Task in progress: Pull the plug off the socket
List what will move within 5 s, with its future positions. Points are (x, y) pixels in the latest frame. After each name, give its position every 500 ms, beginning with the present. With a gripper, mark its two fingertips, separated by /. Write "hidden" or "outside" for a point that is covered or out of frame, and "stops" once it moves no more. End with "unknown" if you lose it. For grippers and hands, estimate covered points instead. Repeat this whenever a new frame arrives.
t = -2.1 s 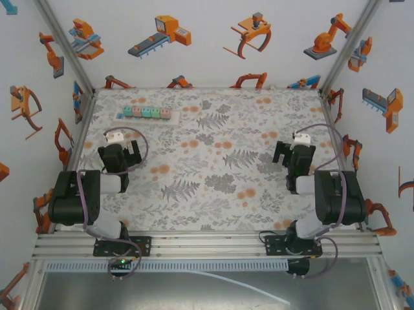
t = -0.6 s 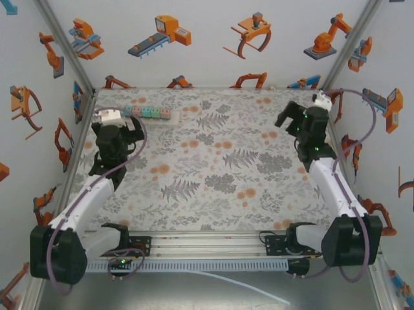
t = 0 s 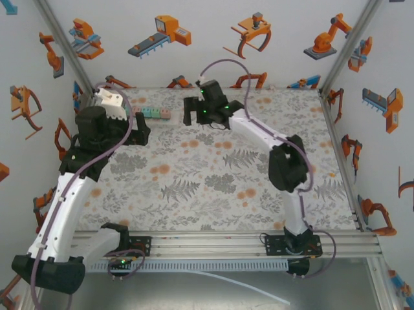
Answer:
white power strip: (147, 118) (147, 118) (162, 122) (177, 126) (193, 131) (211, 134) (218, 136) stops
pink plug: (166, 114) (166, 114) (182, 118) (197, 122) (214, 126) (233, 129) (240, 130) stops
green plug: (156, 113) (156, 113) (172, 117) (188, 121) (204, 125) (222, 129) (230, 130) stops
teal plug: (128, 111) (128, 111) (144, 115) (159, 118) (175, 122) (193, 129) (200, 132) stops
teal plug: (146, 112) (146, 112) (162, 116) (178, 120) (194, 124) (213, 129) (220, 130) stops
pink plug: (137, 112) (137, 112) (153, 115) (169, 119) (185, 123) (202, 129) (210, 131) stops
robot's left gripper: (121, 115)/(146, 118) (121, 127)/(145, 129) (122, 128)/(146, 130) (121, 127)/(145, 130) (131, 125)/(154, 120) (140, 116)/(162, 110) (157, 112)/(178, 114) (168, 117)/(183, 112) (174, 127)/(185, 123) (178, 130)/(188, 127) (179, 131)/(189, 128)
robot's right gripper: (185, 110)/(204, 109) (176, 111)/(189, 110) (172, 107)/(182, 107) (184, 117)/(192, 117) (227, 124)/(235, 124) (248, 123)/(256, 124) (252, 112)/(263, 115) (235, 116)/(249, 121) (244, 113)/(254, 119) (244, 119)/(252, 129) (246, 122)/(250, 128)

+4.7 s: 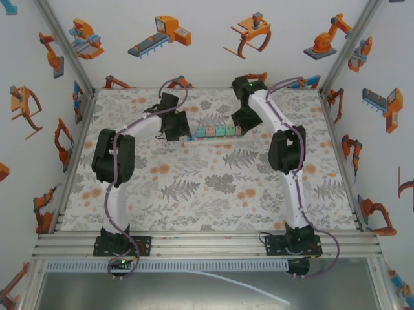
pink plug: (240, 130) (240, 130) (240, 128) (241, 125) (239, 118) (241, 108) (215, 128) (207, 144) (198, 161) (201, 163) (203, 163)
robot's left gripper: (178, 131)/(189, 127) (180, 131)/(190, 128) (181, 131)/(190, 128) (182, 128)/(191, 126) (182, 127)/(191, 126) (173, 127)/(190, 125) (146, 103)/(167, 98) (141, 111)/(164, 108) (141, 112)/(164, 109) (145, 115)/(167, 112) (156, 121)/(177, 119)
robot's right gripper: (245, 122)/(251, 129) (246, 122)/(250, 128) (246, 122)/(249, 128) (246, 118)/(249, 124) (246, 110)/(249, 117) (247, 99)/(251, 105) (218, 118)/(222, 121) (188, 157)/(193, 158) (196, 159)/(201, 160) (203, 155)/(211, 156) (234, 110)/(242, 114)

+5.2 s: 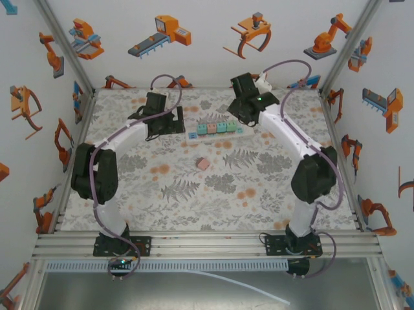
green plug: (231, 127) (231, 127) (231, 127) (231, 127) (231, 127) (231, 126) (232, 125) (232, 121) (237, 113) (236, 123) (224, 157)
robot's left gripper: (164, 122)/(183, 120) (175, 123)/(193, 122) (179, 126)/(194, 125) (180, 126)/(194, 125) (181, 126)/(194, 125) (181, 127)/(194, 126) (180, 125)/(193, 123) (180, 124)/(193, 123) (175, 126)/(190, 124) (167, 112)/(188, 112) (175, 125)/(192, 135)
robot's right gripper: (239, 102)/(247, 108) (240, 112)/(245, 120) (238, 116)/(243, 125) (238, 118)/(242, 126) (238, 119)/(242, 126) (238, 120)/(241, 127) (239, 122)/(241, 128) (242, 116)/(243, 123) (244, 105)/(247, 111) (242, 110)/(247, 114) (224, 146)/(229, 148)

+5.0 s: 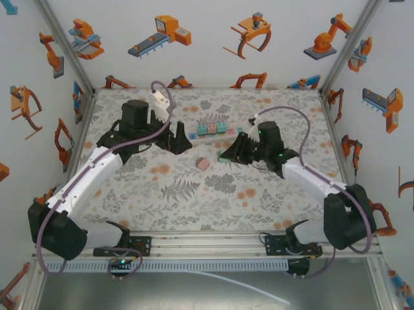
green plug: (224, 157) (218, 173) stops
robot's left gripper: (175, 125)/(192, 134) (175, 138)/(191, 147) (175, 139)/(192, 148) (174, 134)/(192, 143) (182, 105)/(200, 114) (197, 109)/(207, 124) (204, 115)/(210, 128) (207, 120)/(210, 127) (208, 122)/(210, 127) (208, 123)/(210, 128) (206, 119)/(209, 124)
robot's right gripper: (225, 145)/(229, 148) (217, 163)/(222, 165) (218, 163)/(224, 166) (230, 155)/(241, 158) (244, 98)/(253, 103) (241, 113)/(248, 118) (242, 113)/(249, 120) (242, 113)/(249, 120) (243, 115)/(249, 120) (243, 118)/(251, 122) (245, 118)/(253, 121)

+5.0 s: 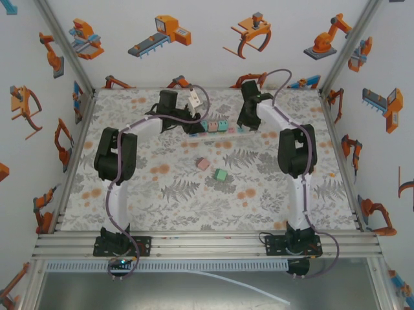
teal plug: (203, 126) (201, 130) (202, 125) (196, 119) (199, 111) (213, 116) (226, 154) stops
robot's left gripper: (206, 119)/(209, 124) (206, 123)/(208, 129) (205, 117)/(207, 121) (201, 113)/(202, 119) (201, 103)/(204, 108) (209, 107)/(214, 108) (225, 143)/(231, 143) (225, 147)/(231, 147) (223, 148)/(232, 148) (212, 128)/(228, 130) (175, 109)/(192, 107)
robot's right gripper: (245, 118)/(253, 121) (241, 118)/(249, 120) (242, 118)/(250, 118) (241, 119)/(250, 119) (240, 120)/(249, 121) (252, 102)/(261, 106) (269, 116)/(281, 121) (266, 116)/(278, 120) (264, 119)/(276, 123) (261, 106)/(273, 110) (213, 97)/(225, 95)

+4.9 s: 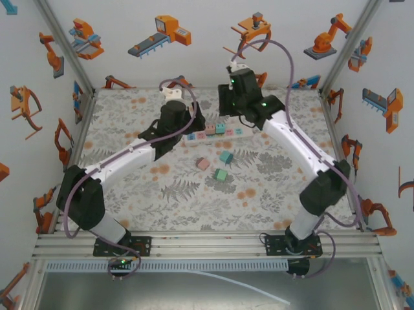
teal plug: (220, 129) (220, 129) (220, 129) (220, 129) (220, 129) (220, 129) (220, 129) (221, 124) (223, 119) (226, 116) (228, 114)
robot's left gripper: (183, 111)/(200, 109) (170, 112)/(185, 109) (177, 128)/(191, 124) (181, 130)/(192, 126) (181, 130)/(191, 126) (182, 128)/(191, 125) (185, 124)/(192, 124) (185, 123)/(193, 124) (184, 123)/(193, 123) (174, 116)/(188, 117) (189, 108)/(203, 116)
robot's right gripper: (220, 96)/(233, 95) (207, 110)/(219, 100) (216, 124)/(219, 108) (212, 130)/(212, 118) (211, 131)/(211, 124) (213, 130)/(212, 125) (213, 130)/(212, 125) (214, 126)/(213, 121) (213, 117)/(214, 112) (215, 99)/(217, 95) (230, 107)/(234, 105)

